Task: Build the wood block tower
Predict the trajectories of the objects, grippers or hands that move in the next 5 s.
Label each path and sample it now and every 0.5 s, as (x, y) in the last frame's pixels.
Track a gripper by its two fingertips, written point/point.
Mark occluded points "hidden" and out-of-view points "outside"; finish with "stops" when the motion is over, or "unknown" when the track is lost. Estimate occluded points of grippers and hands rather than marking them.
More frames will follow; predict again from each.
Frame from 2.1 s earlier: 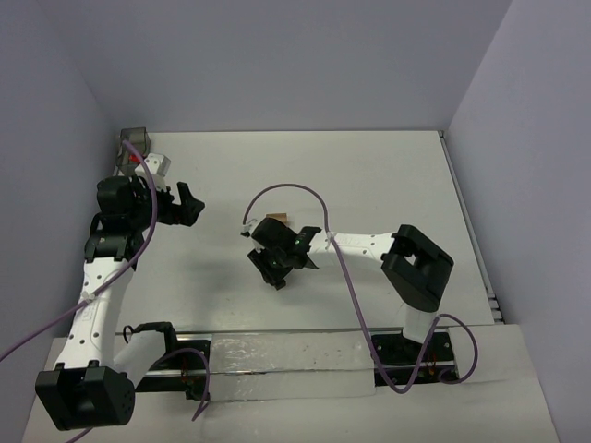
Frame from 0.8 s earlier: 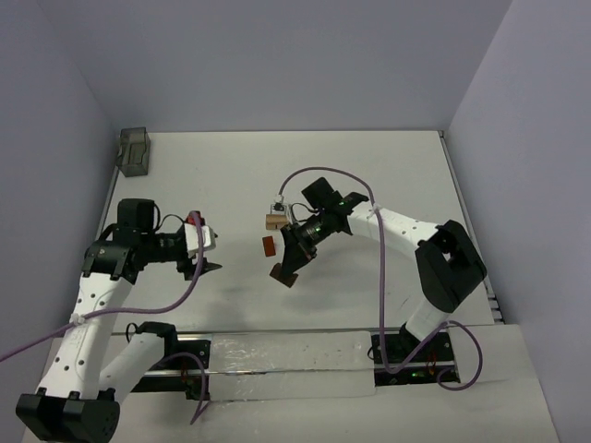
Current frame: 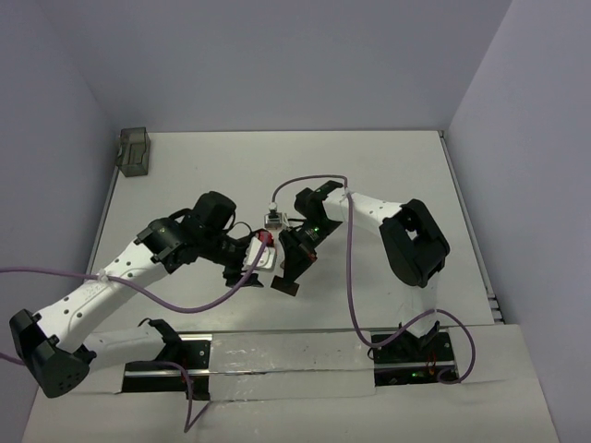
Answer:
dark brown arch block: (284, 286) (285, 286) (284, 286) (284, 286) (283, 286) (281, 284) (271, 264) (269, 234) (273, 215) stops
robot's left gripper: (270, 260)/(264, 285) (279, 270)/(273, 291) (278, 270)/(273, 289) (281, 271)/(275, 289) (280, 275)/(276, 289) (279, 276)/(275, 288) (265, 261)/(264, 273) (261, 221)/(262, 231) (267, 210)/(268, 219) (270, 210)/(271, 218) (270, 207)/(271, 216)
robot's right gripper: (283, 285)/(283, 285) (282, 284)/(282, 285) (281, 283)/(282, 284) (282, 284)/(282, 285) (282, 284)/(282, 284) (282, 281)/(283, 287) (304, 240)/(305, 246) (342, 216)/(360, 208) (343, 221)/(363, 214) stops

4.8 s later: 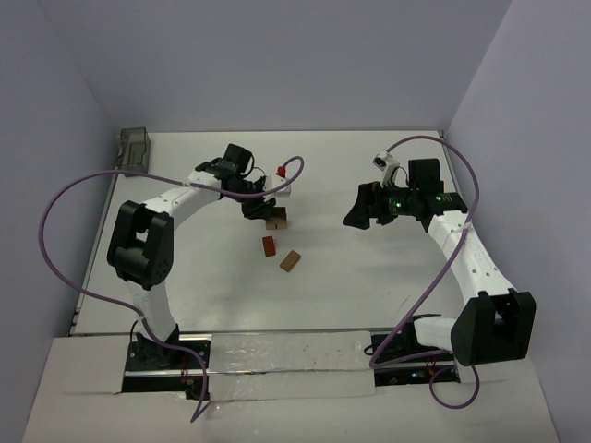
robot's left gripper: (269, 209)/(270, 218) (271, 207)/(272, 216) (271, 209)/(272, 217) (271, 209)/(272, 217) (271, 208)/(271, 217) (271, 207)/(271, 218) (270, 202)/(271, 226) (257, 175)/(261, 203) (225, 188)/(231, 215) (225, 205)/(231, 233) (226, 209)/(232, 237)
robot's right gripper: (343, 221)/(363, 214) (343, 221)/(363, 214) (343, 221)/(363, 214) (343, 221)/(362, 214) (342, 221)/(362, 215) (342, 221)/(362, 215) (342, 221)/(362, 215) (337, 226)/(357, 216) (321, 261)/(317, 231) (303, 262)/(291, 244) (300, 263)/(289, 250)

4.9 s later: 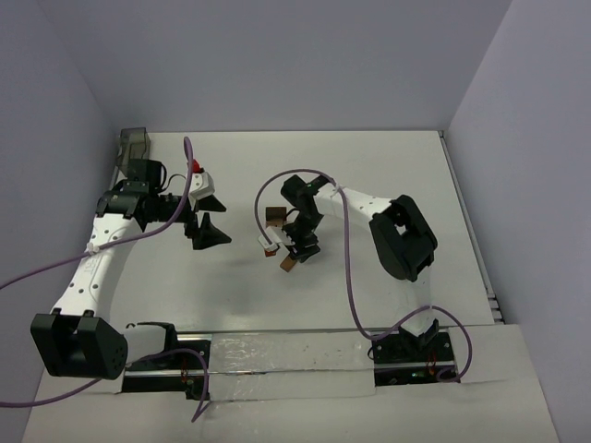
light brown rectangular block: (290, 261) (290, 261) (289, 261) (286, 234) (282, 214) (277, 207) (274, 205) (275, 206) stops
robot's left gripper: (227, 210)/(232, 238) (227, 209)/(232, 237) (225, 209)/(231, 237) (225, 205)/(234, 231) (219, 197)/(234, 219) (219, 198)/(234, 218) stops
robot's right gripper: (301, 263)/(289, 249) (299, 264)/(288, 252) (297, 261)/(290, 254) (296, 248)/(293, 238) (287, 213)/(289, 203) (285, 211)/(288, 201) (280, 211)/(282, 202) stops

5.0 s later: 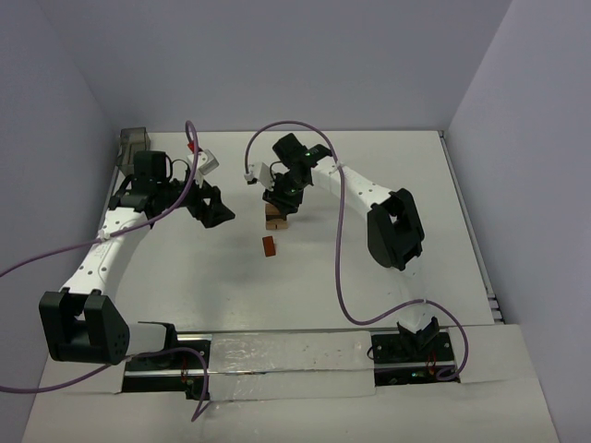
robot's left gripper: (220, 195)/(235, 214) (220, 195)/(235, 214) (220, 195)/(235, 214) (220, 195)/(235, 214) (220, 195)/(235, 214) (219, 194)/(234, 213) (224, 196)/(235, 223) (261, 238)/(251, 267) (270, 251)/(253, 269) (275, 253)/(257, 267) (278, 249)/(261, 260)
robot's right gripper: (282, 215)/(284, 206) (282, 216)/(283, 206) (281, 218)/(283, 205) (280, 219)/(282, 205) (280, 221)/(282, 203) (277, 219)/(281, 193) (283, 192)/(293, 163) (330, 199)/(347, 177) (337, 212)/(353, 192) (339, 216)/(356, 197) (341, 220)/(357, 202)

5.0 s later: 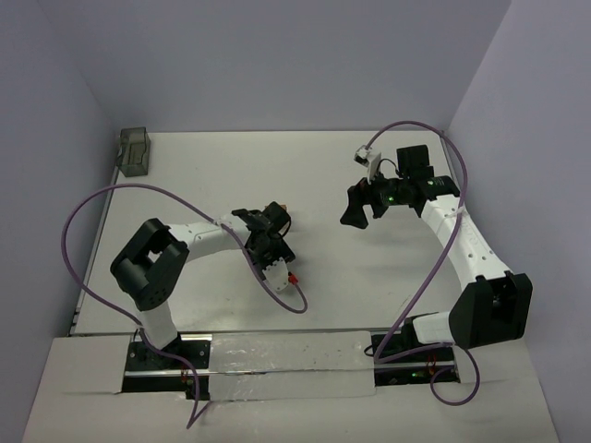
red-orange triangular block: hidden hidden hidden (296, 243) (295, 250) (293, 256) (289, 259) (287, 259) stops
robot's left gripper: (278, 248)/(261, 259) (272, 248)/(263, 253) (293, 249)/(287, 257) (315, 240)/(314, 249) (305, 252)/(305, 250) (302, 256)/(302, 251) (299, 257)/(299, 253) (298, 257)/(298, 253) stops
robot's right gripper: (341, 220)/(357, 202) (342, 220)/(358, 201) (342, 219)/(358, 200) (352, 214)/(370, 188) (351, 224)/(363, 188) (322, 265)/(321, 245) (297, 274)/(290, 256) (291, 265)/(287, 250) (289, 264)/(286, 252) stops

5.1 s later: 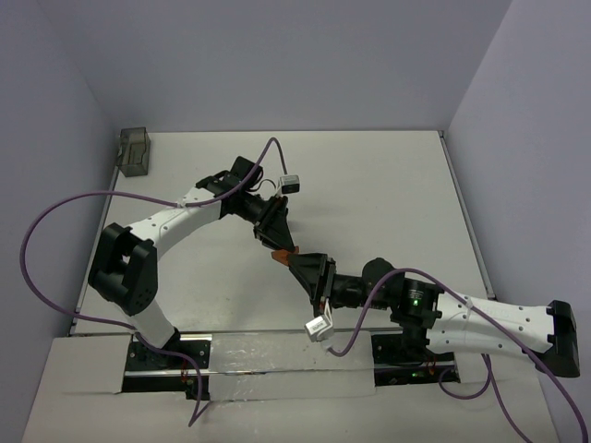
red-orange triangular block: (284, 256) (284, 256) (284, 256) (284, 256) (288, 229) (283, 202) (274, 199) (275, 203) (275, 198) stops
robot's left gripper: (295, 254)/(295, 249) (294, 254)/(294, 249) (294, 254)/(294, 250) (294, 256)/(294, 250) (262, 211)/(259, 203) (238, 199)/(236, 194) (214, 181)/(226, 182) (207, 192)/(223, 200) stops
robot's right gripper: (288, 267)/(285, 257) (286, 269)/(282, 258) (285, 267)/(282, 257) (284, 264)/(282, 257) (285, 247)/(284, 236) (285, 207)/(284, 193) (271, 201)/(268, 189) (275, 210)/(272, 199) (274, 201)/(272, 190) stops

